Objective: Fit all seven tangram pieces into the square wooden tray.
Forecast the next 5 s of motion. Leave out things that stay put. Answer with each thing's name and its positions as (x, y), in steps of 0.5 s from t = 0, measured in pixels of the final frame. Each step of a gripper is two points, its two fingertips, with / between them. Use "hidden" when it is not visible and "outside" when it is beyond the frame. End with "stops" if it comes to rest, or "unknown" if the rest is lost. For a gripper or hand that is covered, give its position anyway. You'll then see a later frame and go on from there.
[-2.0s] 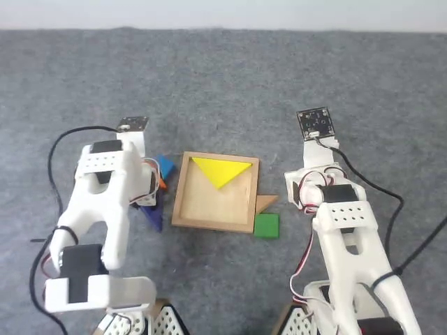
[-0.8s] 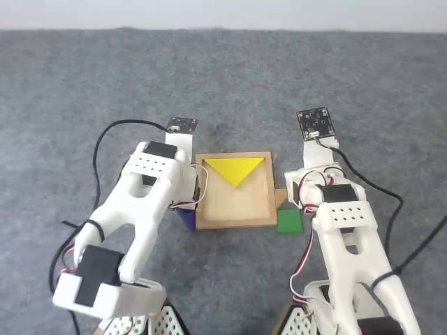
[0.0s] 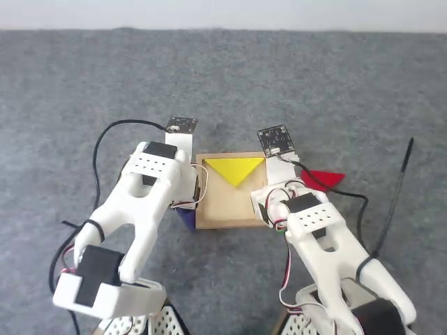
square wooden tray: (235, 190) (235, 190) (249, 190) (254, 190) stops
large yellow triangle: (235, 168) (235, 168) (246, 168) (250, 168) (250, 168) (250, 168) (250, 168) (250, 168) (251, 168) hidden hidden
purple triangle: (187, 211) (187, 211) (204, 211) (214, 211) (213, 211) (208, 212) (207, 212) (217, 202) (245, 193) (270, 200) (270, 200)
green square: (289, 221) (289, 221) hidden hidden hidden hidden hidden hidden (312, 217) stops
large red triangle: (319, 184) (319, 184) (325, 184) (330, 184) stops
left gripper: (176, 203)/(186, 204) (176, 203)/(186, 204) (193, 204)/(204, 207) (210, 204)/(221, 207) (207, 205)/(218, 207) (205, 206)/(213, 207) (205, 207)/(212, 208) (214, 197)/(221, 198) (241, 188)/(249, 190) (267, 194)/(276, 196) (266, 193)/(282, 196)
right gripper: (283, 204)/(275, 206) (286, 203)/(277, 205) (286, 203)/(278, 205) (277, 202)/(269, 204) (278, 202)/(270, 204) (278, 202)/(270, 204) (291, 198)/(282, 199) (314, 192)/(306, 191) (332, 188)/(324, 187) stops

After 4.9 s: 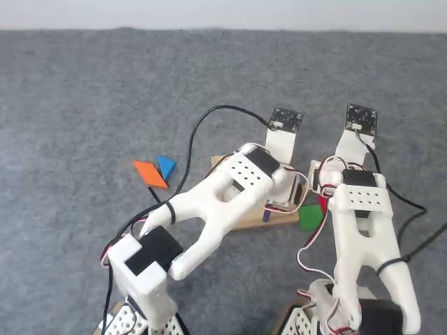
purple triangle: (270, 200) (270, 200) (270, 200) (274, 202) (278, 205) (279, 207) (279, 207) hidden hidden hidden (281, 207)
left gripper: (267, 194)/(282, 198) (264, 189)/(280, 192) (262, 184)/(277, 187) (265, 190)/(277, 193) (269, 198)/(278, 201) (229, 192)/(238, 193) (160, 176)/(170, 174) (121, 181)/(132, 178) (106, 197)/(118, 196) (107, 204)/(119, 202) (118, 203)/(130, 203)
right gripper: (333, 188)/(325, 187) (344, 187)/(336, 185) (355, 186)/(348, 182) (358, 186)/(350, 181) (358, 186)/(350, 181) (337, 189)/(329, 187) (302, 196)/(293, 197) (282, 202)/(274, 205) (276, 206)/(268, 210) (282, 200)/(274, 204) (295, 181)/(287, 183)

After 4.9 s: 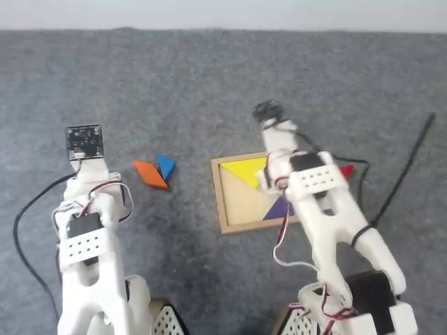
square wooden tray: (256, 191) (256, 191) (255, 191) (254, 191) (242, 188) (228, 186) (216, 186) stops
large yellow triangle: (252, 169) (252, 169) (252, 169) (252, 169) (246, 166) (231, 165) (218, 165) stops
purple triangle: (281, 207) (281, 207) (280, 208) (278, 209) (263, 209) (249, 207) (238, 205) stops
left gripper: (109, 203)/(121, 202) (154, 205)/(166, 207) (178, 204)/(190, 206) (202, 202)/(215, 205) (199, 192)/(209, 194) (185, 191)/(196, 192) (164, 190)/(178, 190) (130, 187)/(145, 185) (109, 204)/(125, 202) stops
right gripper: (287, 181)/(279, 184) (329, 179)/(321, 179) (336, 181)/(328, 180) (344, 183)/(335, 181) (345, 183)/(337, 181) (344, 184)/(336, 181) (342, 185)/(334, 183) (335, 186)/(327, 185) (324, 187)/(316, 188) (319, 191)/(314, 196) (314, 195)/(312, 204)

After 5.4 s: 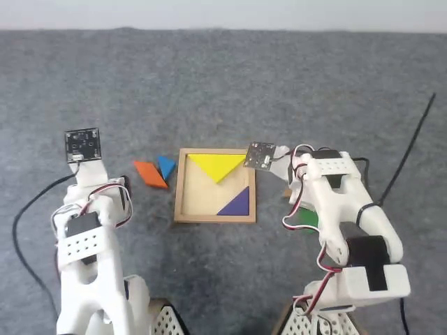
small tan triangle: (293, 194) (280, 192) hidden hidden hidden hidden (299, 195) (299, 199) (298, 206) (300, 207) (303, 206)
right gripper: (308, 196)/(304, 204) (295, 195)/(291, 204) (295, 189)/(289, 199) (295, 183)/(287, 194) (300, 184)/(291, 195) (301, 185)/(292, 196) (303, 186)/(294, 197) (304, 189)/(293, 199) (306, 194)/(292, 203) (310, 197)/(295, 204) (317, 197)/(299, 205)

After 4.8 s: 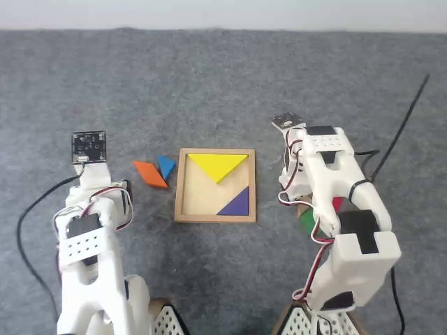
small tan triangle: (303, 206) (304, 206) (304, 206) (304, 206) (303, 208) (297, 213) (290, 220) stops
right gripper: (317, 198)/(300, 205) (317, 197)/(298, 204) (317, 198)/(296, 205) (316, 198)/(295, 206) (312, 200)/(291, 209) (304, 203)/(284, 215) (295, 205)/(277, 220) (298, 206)/(280, 219) (320, 167)/(301, 180) (309, 193)/(291, 206) (303, 206)/(284, 219)

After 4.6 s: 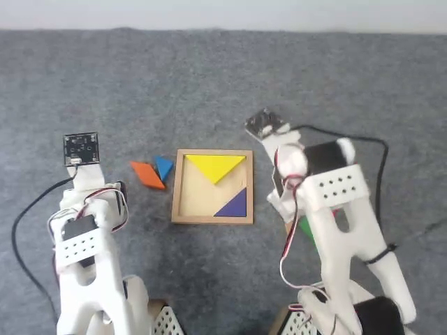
green square: (314, 225) hidden hidden hidden hidden hidden hidden hidden (322, 230) stops
right gripper: (305, 202)/(287, 215) (302, 207)/(283, 220) (299, 212)/(280, 226) (297, 216)/(277, 230) (297, 216)/(277, 230) (297, 216)/(278, 229) (297, 216)/(279, 228) stops

